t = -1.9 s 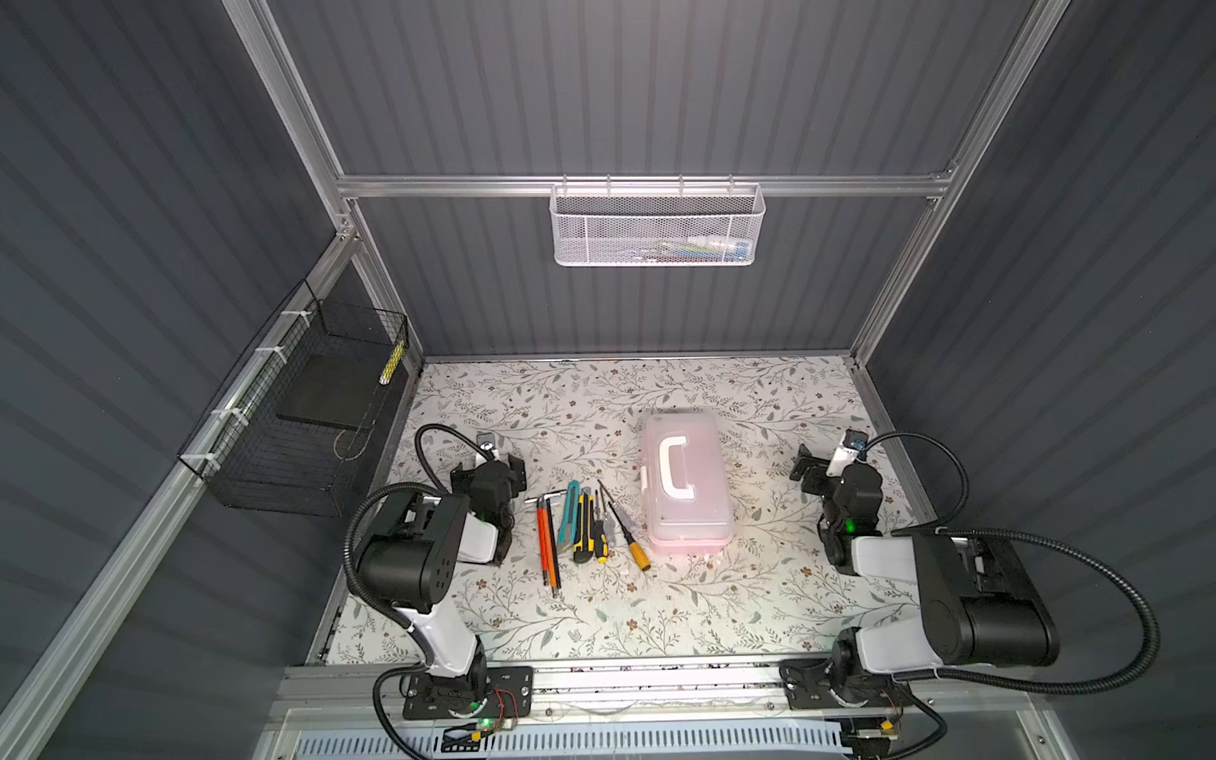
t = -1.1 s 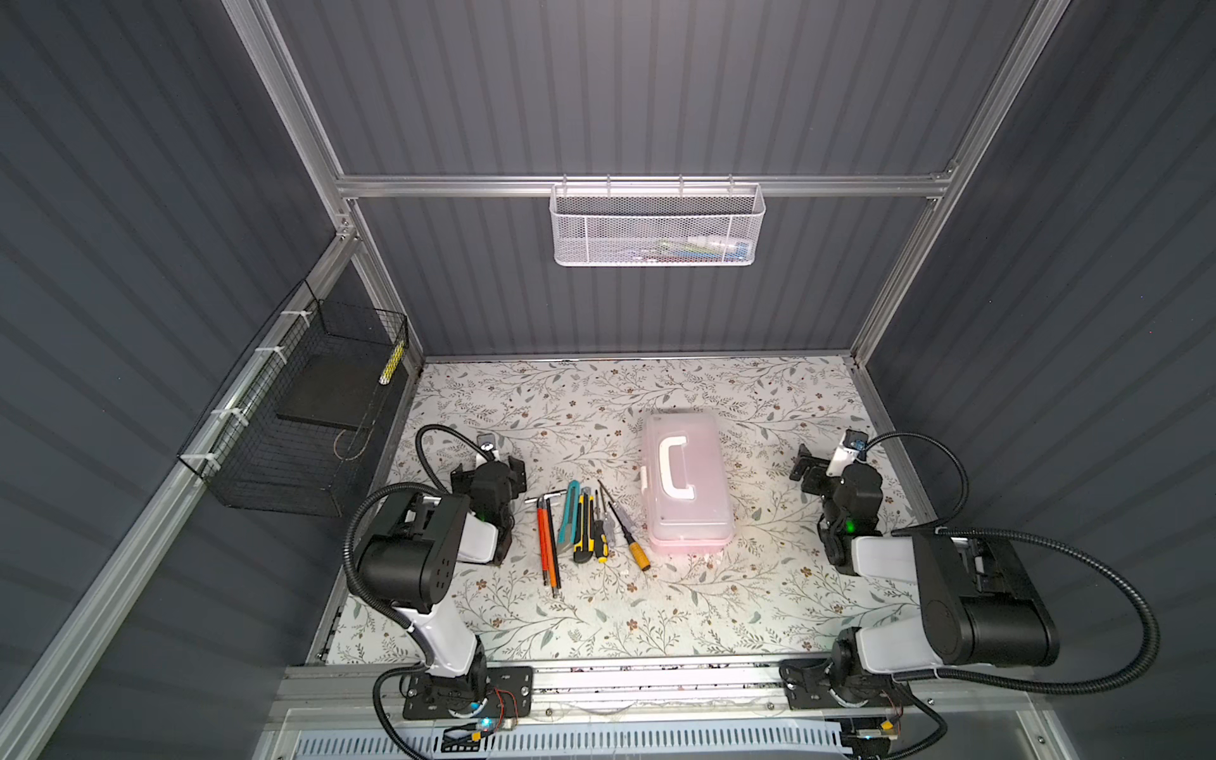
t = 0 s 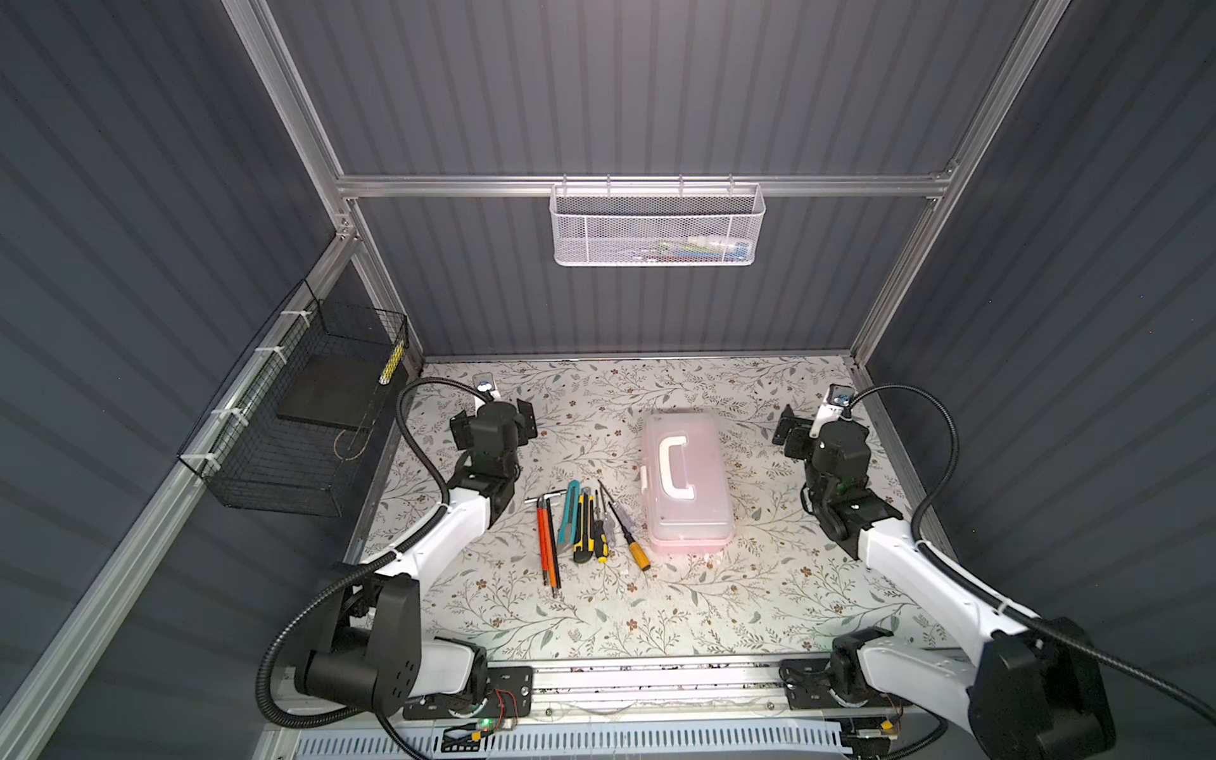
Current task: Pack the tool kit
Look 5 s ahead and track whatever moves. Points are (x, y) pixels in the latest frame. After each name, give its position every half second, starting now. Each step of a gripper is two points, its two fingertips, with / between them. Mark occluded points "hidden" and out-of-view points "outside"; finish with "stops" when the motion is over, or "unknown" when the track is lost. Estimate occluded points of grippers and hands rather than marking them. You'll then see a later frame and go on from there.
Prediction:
left gripper: (456, 416)/(526, 401) (567, 441)/(577, 458) (612, 457)/(608, 481) (631, 461)/(627, 483) (643, 458)/(641, 479) (646, 454)/(644, 475) (652, 460)/(650, 481) (668, 477)/(665, 500) (669, 483)/(665, 507) (657, 474)/(652, 498) (627, 450)/(623, 473)
right gripper: (775, 439)/(788, 407) (721, 447)/(712, 419) (685, 464)/(673, 448) (669, 473)/(658, 462) (664, 467)/(654, 457) (662, 460)/(652, 452) (667, 453)/(657, 445) (679, 445)/(669, 435) (680, 447)/(670, 435) (679, 440)/(670, 429) (684, 439)/(676, 427)

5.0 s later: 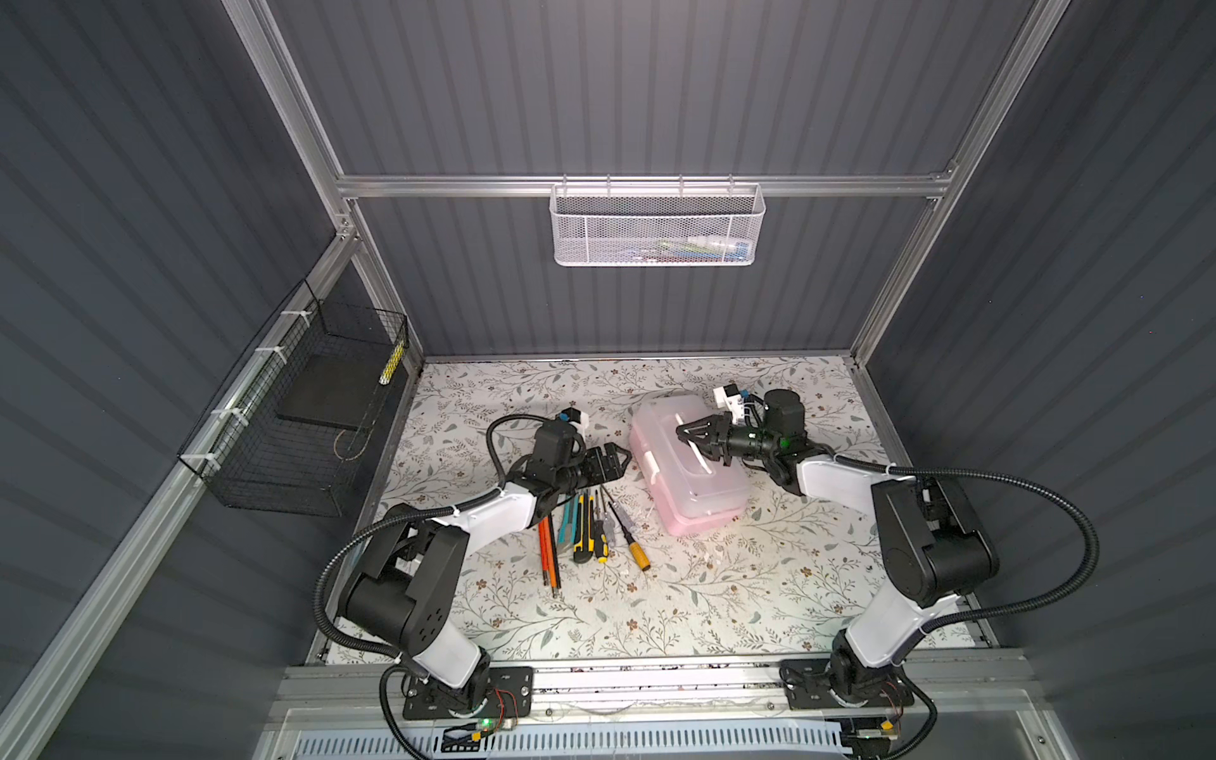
left gripper: (627, 450)/(623, 473) (631, 449)/(625, 463) (634, 444)/(628, 454) (650, 453)/(646, 462) (661, 450)/(657, 458) (664, 444)/(660, 451) (666, 439)/(662, 446) (668, 436)/(664, 445) (670, 436)/(666, 447) (658, 436)/(654, 451) (646, 441)/(643, 458)

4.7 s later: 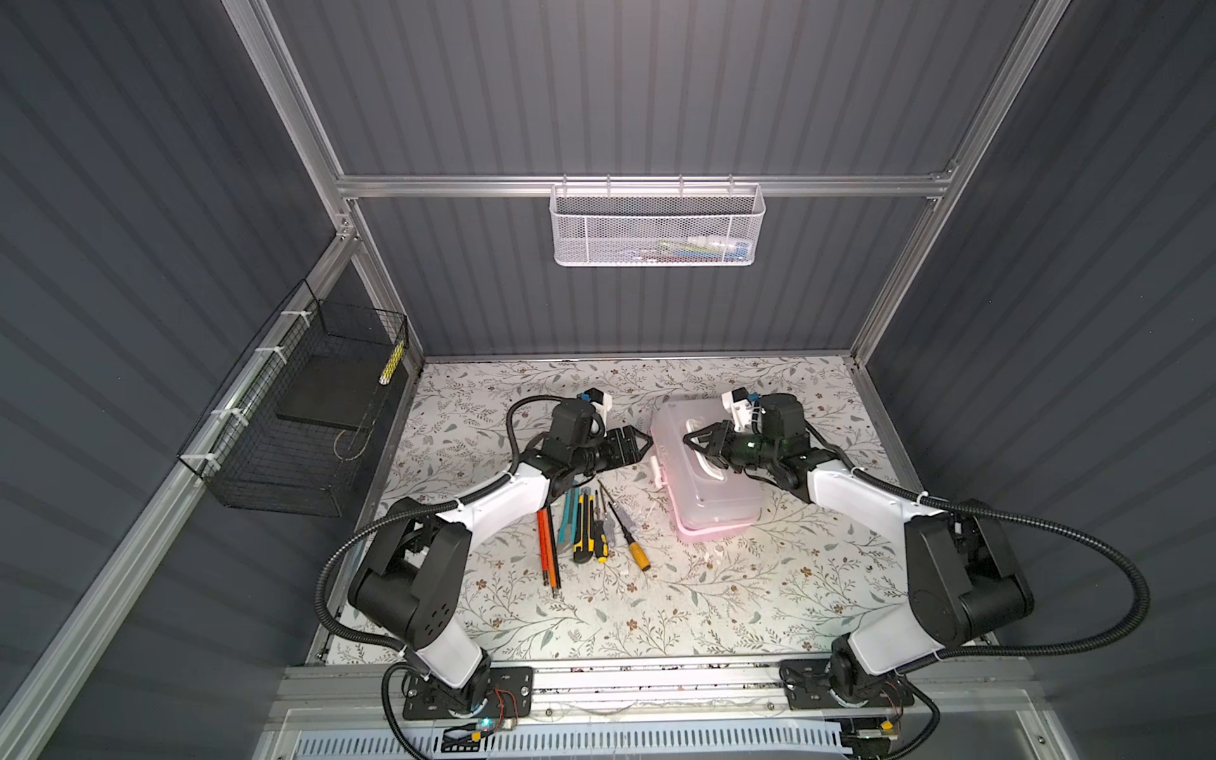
left gripper: (650, 435)/(646, 452) (644, 445)/(641, 462) (638, 455)/(636, 473) (636, 459)/(635, 476) (651, 434)/(646, 451) (669, 417)/(663, 431) (681, 408)/(675, 419) (685, 405)/(679, 416) (698, 397)/(692, 408) (721, 394)/(715, 404) (780, 408)/(775, 418)
right gripper: (692, 446)/(682, 437) (694, 441)/(685, 432) (696, 436)/(688, 426) (698, 430)/(690, 421) (701, 425)/(693, 415) (702, 423)/(695, 414) (704, 424)/(696, 412) (712, 429)/(702, 408) (739, 426)/(727, 404) (768, 427)/(755, 404) (806, 443)/(795, 420)

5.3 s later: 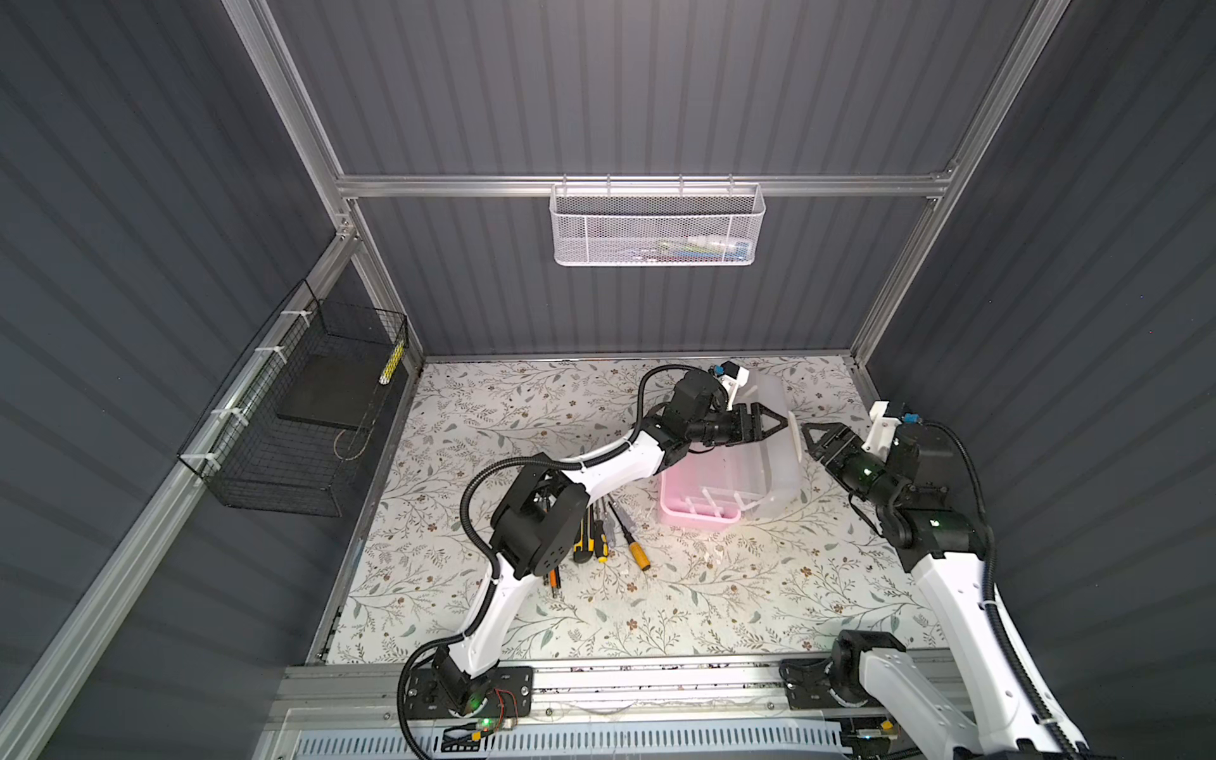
left gripper: (788, 418)/(783, 427) (774, 407)/(767, 419) (703, 401)/(699, 422) (666, 421)/(663, 446) (625, 456)/(629, 474) (572, 498)/(586, 500) (542, 518)/(562, 514) (538, 525)/(558, 520) (532, 530)/(553, 525) (530, 535)/(548, 531) (531, 538)/(544, 534)
right gripper: (811, 446)/(802, 426) (784, 444)/(775, 419) (769, 447)/(762, 420) (735, 457)/(728, 431) (701, 466)/(693, 440) (671, 472)/(663, 447) (659, 475)/(650, 452) stops

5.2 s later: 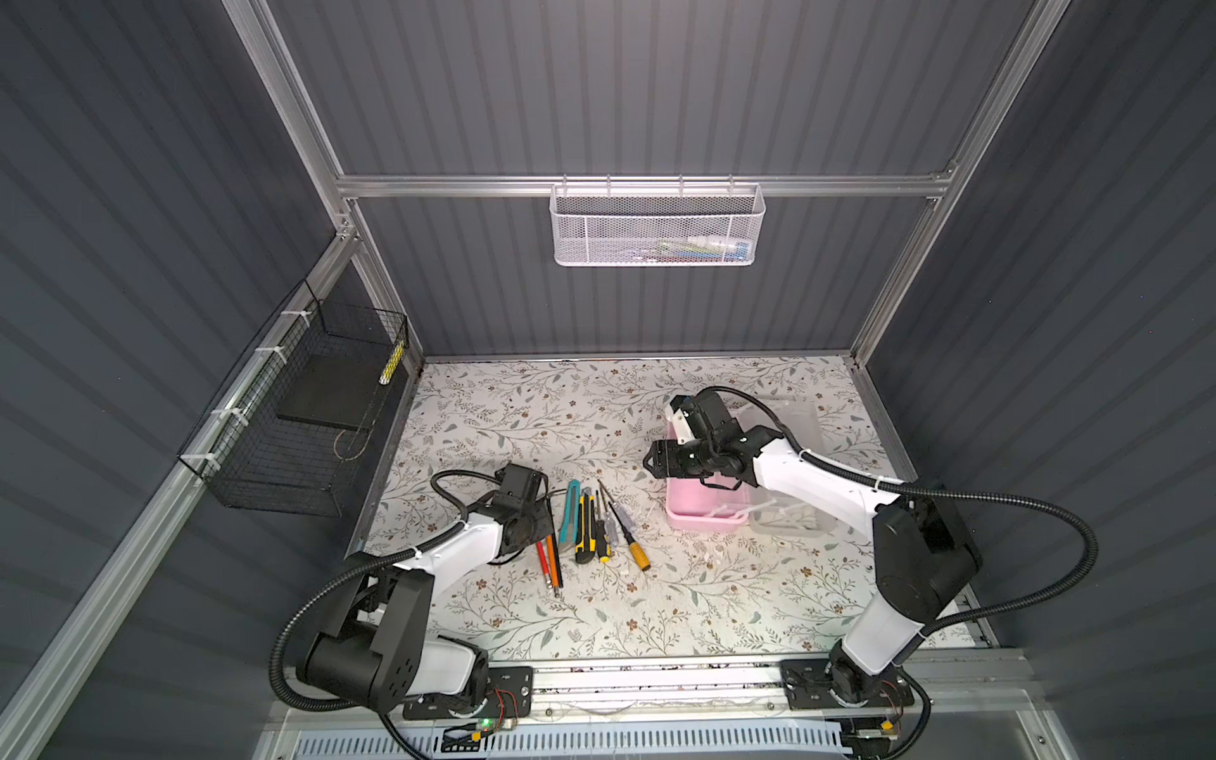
red hex key: (538, 541) (538, 537) (583, 507) (640, 471) (677, 457) (684, 465) (673, 467) (666, 476) (674, 480) stops
left gripper: (532, 538)/(543, 534) (534, 528)/(545, 524) (580, 493)/(588, 496) (638, 452)/(642, 462) (676, 435)/(677, 448) (683, 444)/(684, 455) (672, 453)/(677, 460) (662, 459)/(675, 458) (659, 451)/(671, 442) (599, 488)/(615, 481) (546, 523)/(567, 518)
right gripper: (654, 477)/(644, 454) (657, 475)/(647, 453) (676, 463)/(666, 440) (699, 449)/(688, 426) (715, 448)/(702, 425) (725, 450)/(714, 427) (722, 452)/(711, 429) (718, 454)/(707, 433) (722, 445)/(710, 423) (687, 472)/(673, 450) (657, 496)/(640, 475)

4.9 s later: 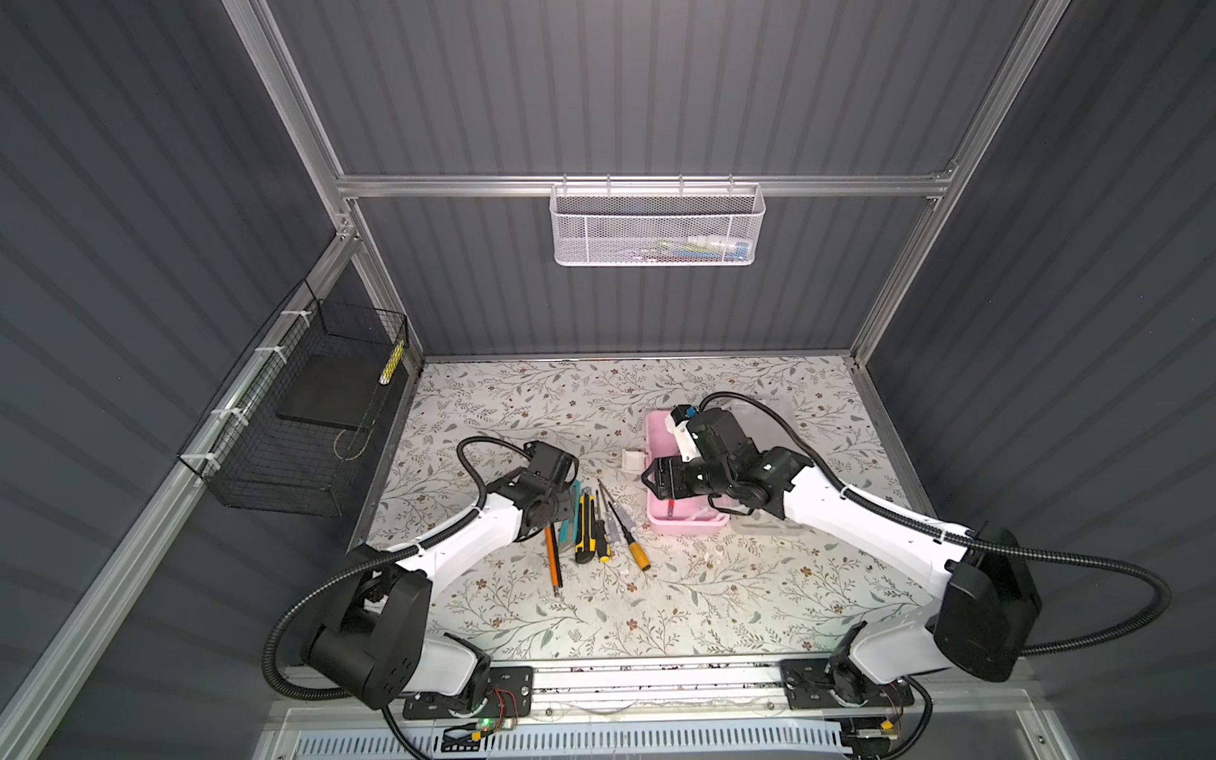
orange hex key: (549, 545) (551, 545) (549, 545) (549, 545) (553, 507) (642, 465) (675, 465) (673, 477) stops
left gripper: (547, 521)/(568, 515) (541, 532)/(560, 528) (545, 532)/(555, 530) (545, 532)/(555, 530) (547, 492)/(557, 490) (638, 448)/(646, 446) (671, 446)/(678, 445) (671, 456)/(680, 454) (665, 458)/(686, 454) (653, 463)/(666, 447) (640, 469)/(644, 439)
right gripper: (657, 496)/(640, 475) (654, 498)/(638, 477) (652, 500)/(638, 479) (650, 496)/(636, 475) (665, 483)/(650, 460) (693, 462)/(680, 439) (707, 465)/(693, 443) (707, 467)/(693, 443) (705, 467)/(692, 443) stops

